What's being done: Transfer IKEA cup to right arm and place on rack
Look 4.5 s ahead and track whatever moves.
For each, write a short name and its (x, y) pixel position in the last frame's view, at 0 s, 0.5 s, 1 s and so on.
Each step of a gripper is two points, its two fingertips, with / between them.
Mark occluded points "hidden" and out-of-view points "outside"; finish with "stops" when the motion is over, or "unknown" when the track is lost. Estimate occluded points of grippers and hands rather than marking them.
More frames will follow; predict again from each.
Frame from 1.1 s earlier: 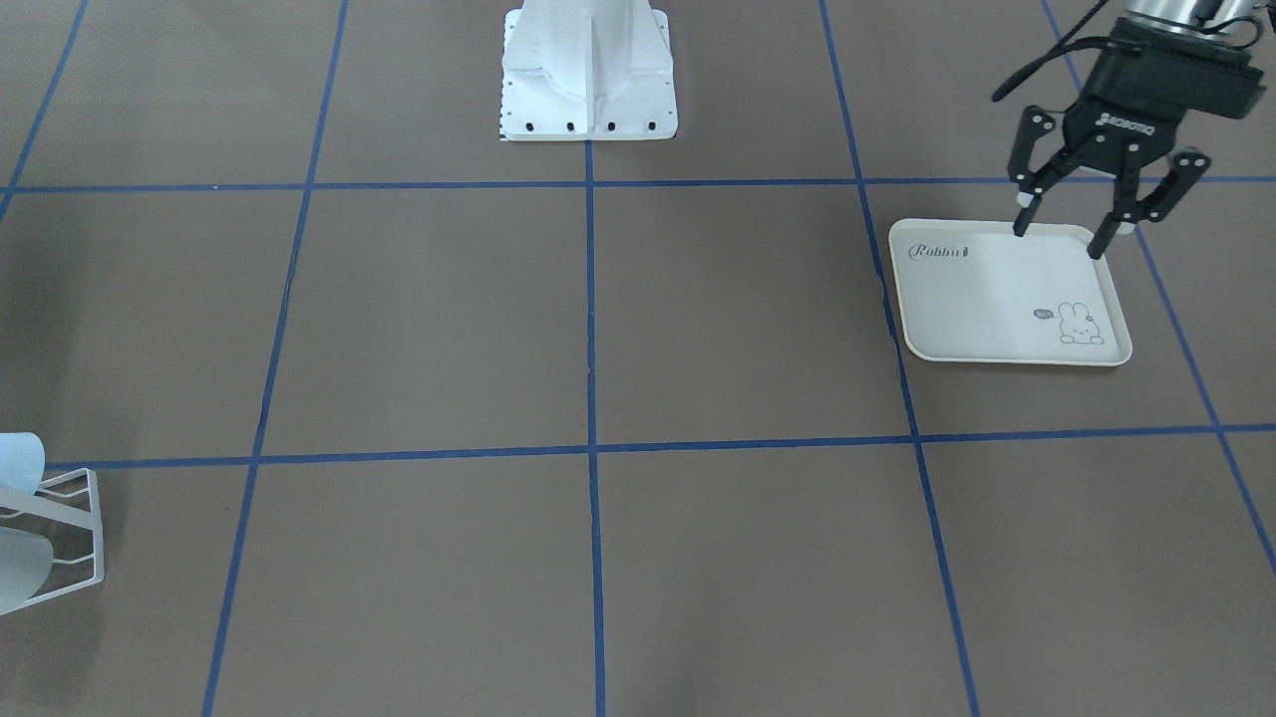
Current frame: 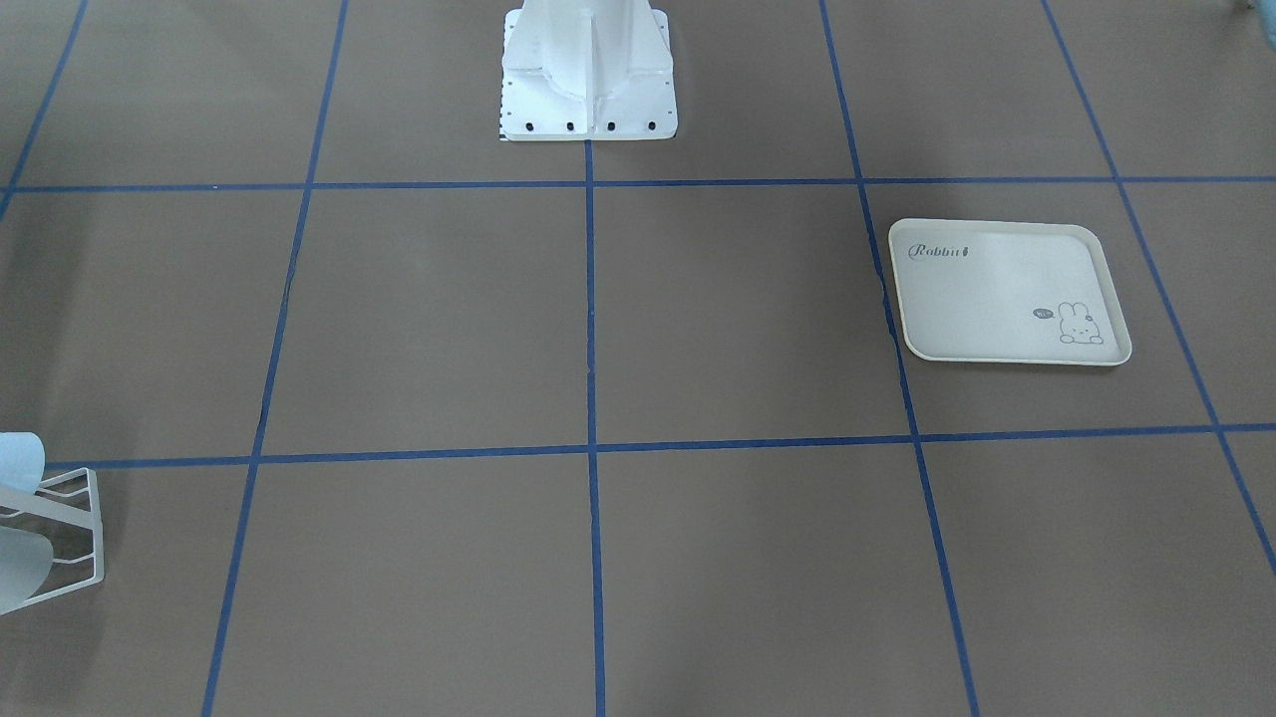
robot's left gripper: outside outside outside outside outside outside/(1273, 258) outside/(1274, 271) stops

